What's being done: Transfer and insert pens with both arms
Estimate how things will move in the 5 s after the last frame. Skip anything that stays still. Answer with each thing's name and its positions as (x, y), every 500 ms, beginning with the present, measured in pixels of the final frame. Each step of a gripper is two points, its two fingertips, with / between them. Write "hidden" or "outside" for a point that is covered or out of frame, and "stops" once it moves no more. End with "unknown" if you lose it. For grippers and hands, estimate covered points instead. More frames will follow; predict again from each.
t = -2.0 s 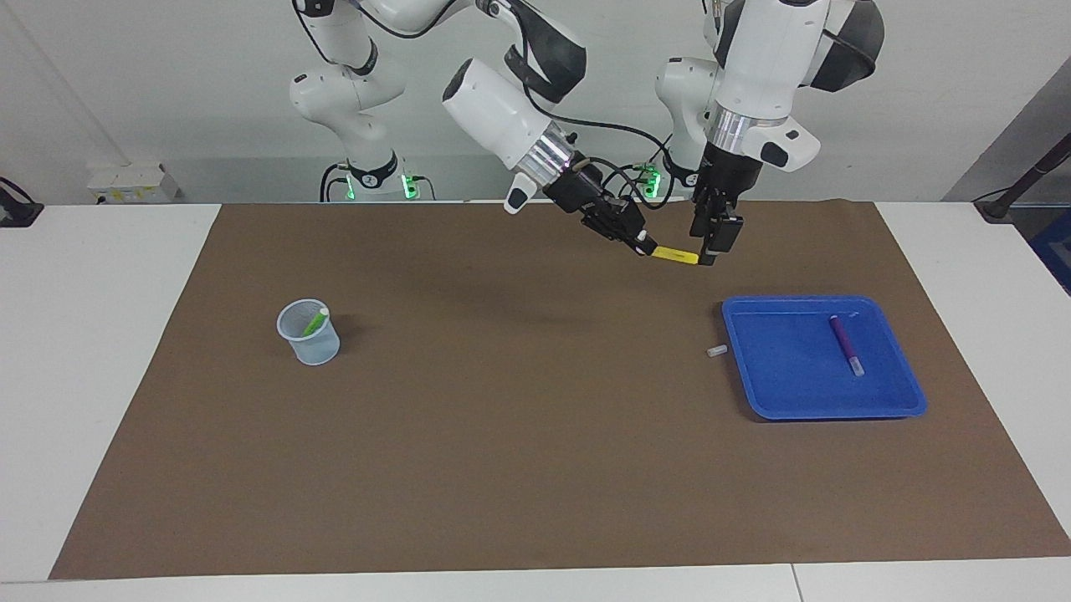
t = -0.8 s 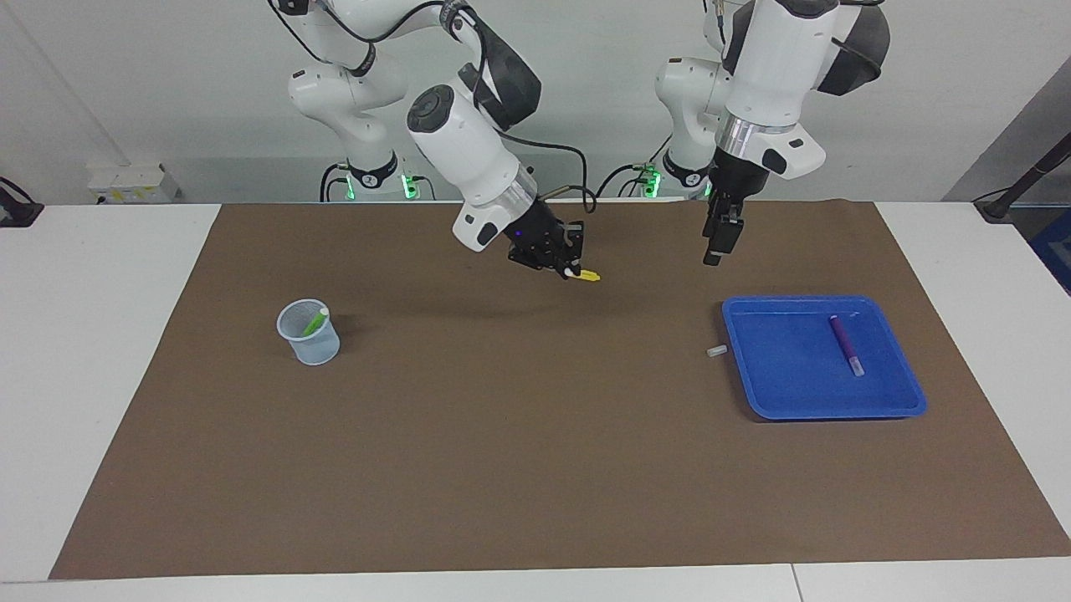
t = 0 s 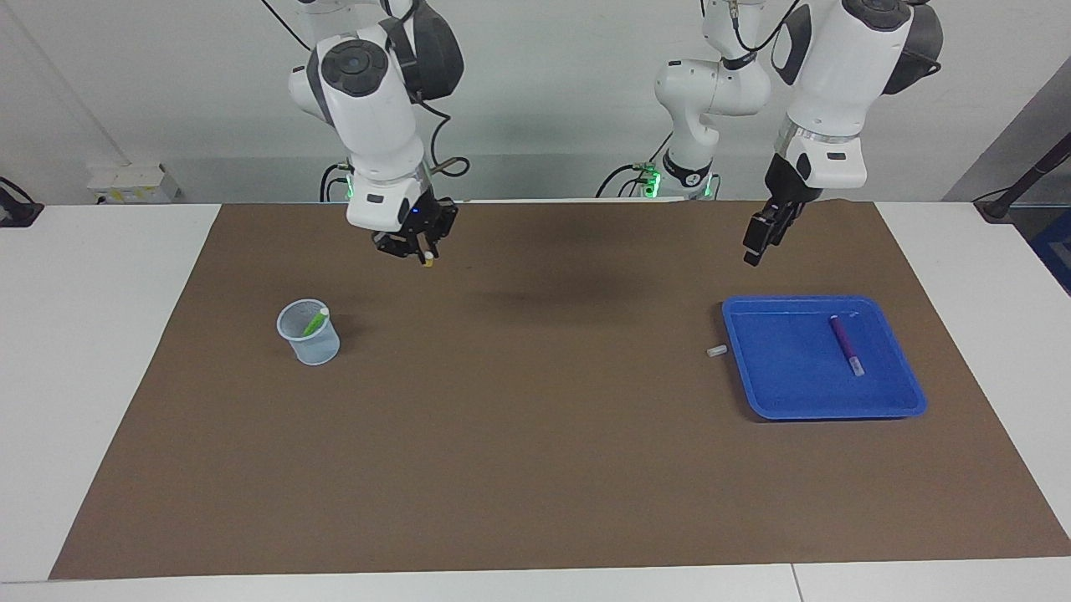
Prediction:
yellow pen: (427, 254) (318, 261) (314, 300) (307, 314) (308, 314) (308, 313) (307, 313) (310, 319) (310, 328) stops
robot's left gripper: (753, 262)/(773, 243) (773, 262)/(799, 247) (770, 271)/(797, 257) (764, 277)/(790, 264) (764, 277)/(791, 264) (789, 275)/(820, 266) (795, 273)/(832, 264) (827, 271)/(866, 265) (839, 294)/(877, 291) (838, 316)/(875, 313) (843, 334)/(881, 333)
robot's right gripper: (420, 260)/(429, 255) (325, 264)/(333, 258) (320, 302)/(327, 295) (312, 311)/(318, 304) (310, 311)/(316, 304) (312, 309)/(320, 303) (310, 309)/(318, 303) (303, 314)/(315, 305) (298, 318)/(315, 305) (325, 308)/(346, 292) (370, 295)/(409, 270)

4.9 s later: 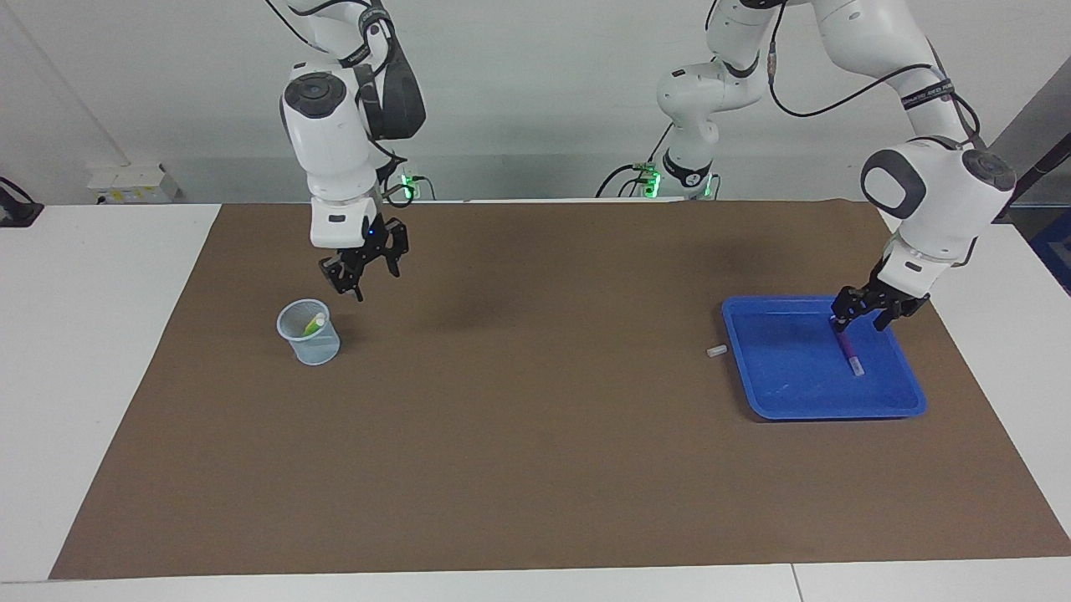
purple pen: (847, 344) (847, 344) (847, 344) (847, 344) (849, 344) (853, 339) (856, 328) (847, 312) (836, 283) (802, 266) (754, 258)
robot's left gripper: (841, 329)/(878, 327) (846, 356)/(882, 355) (850, 359)/(886, 359) (847, 367)/(877, 367) (857, 370)/(866, 369) (858, 370)/(865, 369) (859, 364)/(866, 363) (864, 338)/(871, 336) (861, 309)/(865, 304) (837, 286)/(837, 280) (794, 273)/(792, 267)
robot's right gripper: (361, 298)/(394, 277) (392, 287)/(438, 260) (443, 262)/(491, 245) (471, 251)/(517, 240) (479, 248)/(525, 238) (489, 245)/(533, 237) (499, 243)/(542, 236) (510, 242)/(551, 236) (522, 240)/(560, 237) (542, 240)/(577, 239) (558, 234)/(588, 235)

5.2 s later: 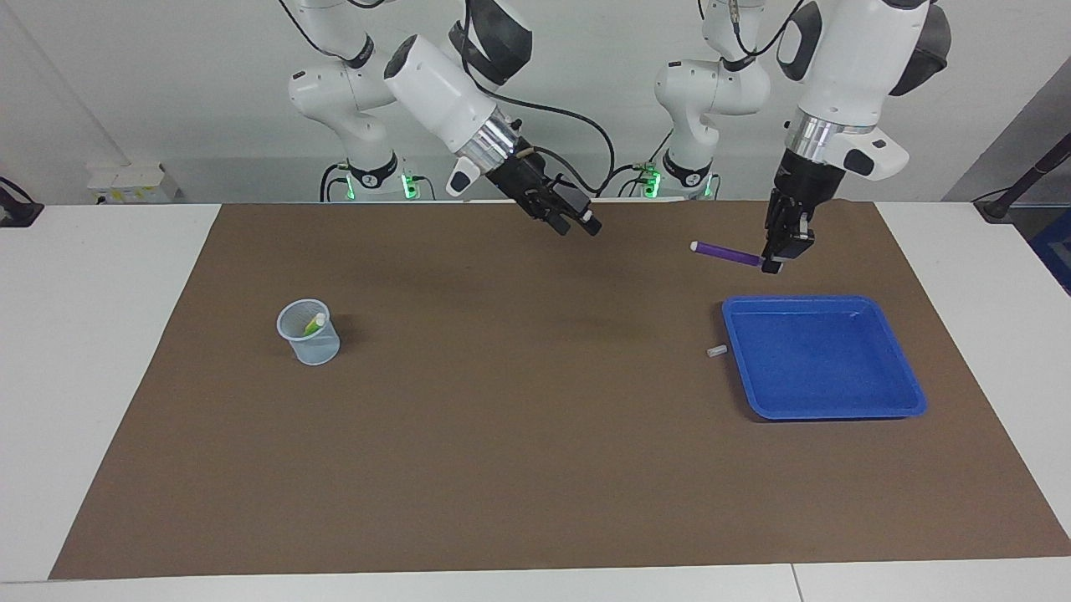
purple pen: (736, 256) (697, 252) (680, 247) (675, 243) (674, 242) (674, 242) (674, 240) (674, 241) (672, 245) (650, 252) (573, 264)
robot's left gripper: (773, 271)/(770, 265) (730, 262)/(727, 256) (715, 257)/(713, 251) (709, 253)/(707, 247) (709, 253)/(706, 247) (709, 252)/(706, 246) (710, 250)/(707, 244) (709, 250)/(706, 244) (709, 253)/(702, 238) (715, 253)/(699, 220) (715, 253)/(700, 220)
robot's right gripper: (568, 232)/(597, 231) (589, 234)/(618, 233) (601, 225)/(630, 223) (613, 223)/(640, 219) (624, 234)/(648, 232) (635, 237)/(655, 234) (639, 242)/(651, 241) (642, 243)/(648, 243) (642, 245)/(648, 245) (628, 252)/(635, 251) (561, 269)/(570, 266)

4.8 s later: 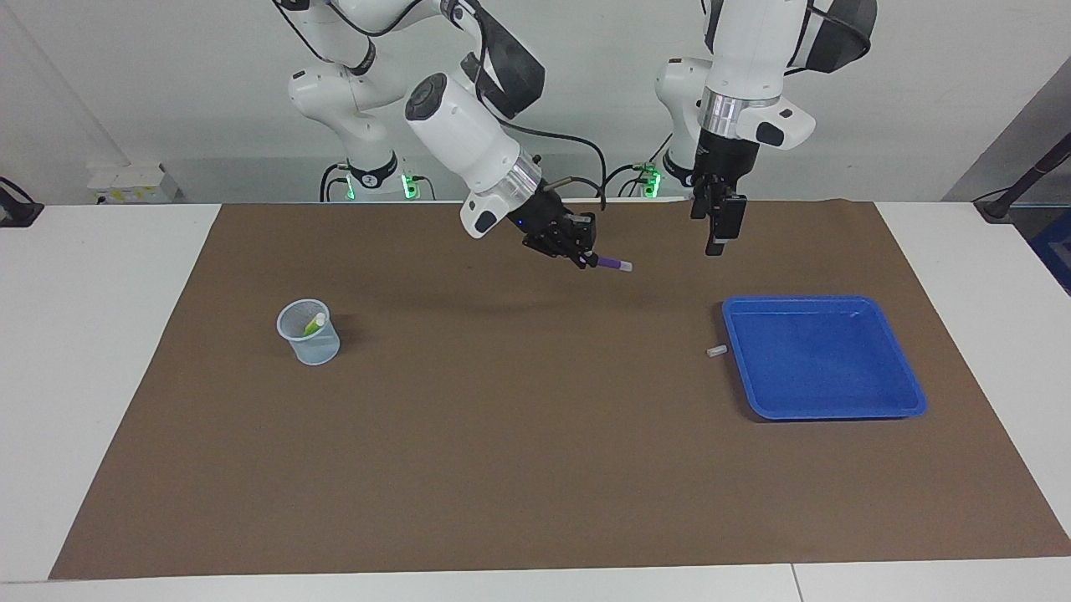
purple pen: (606, 263) (510, 267) (382, 263) (314, 287) (308, 314) (308, 323) stops
robot's left gripper: (715, 253)/(699, 220) (721, 255)/(723, 223) (744, 248)/(778, 226) (787, 228)/(836, 221) (823, 218)/(875, 217) (825, 217)/(878, 216) (820, 217)/(873, 216) stops
robot's right gripper: (586, 265)/(595, 264) (501, 274)/(510, 271) (387, 268)/(395, 263) (320, 289)/(327, 283) (316, 313)/(323, 307) (312, 321)/(320, 313) (292, 321)/(330, 290) (294, 259)/(349, 236) (305, 233)/(362, 216) stops

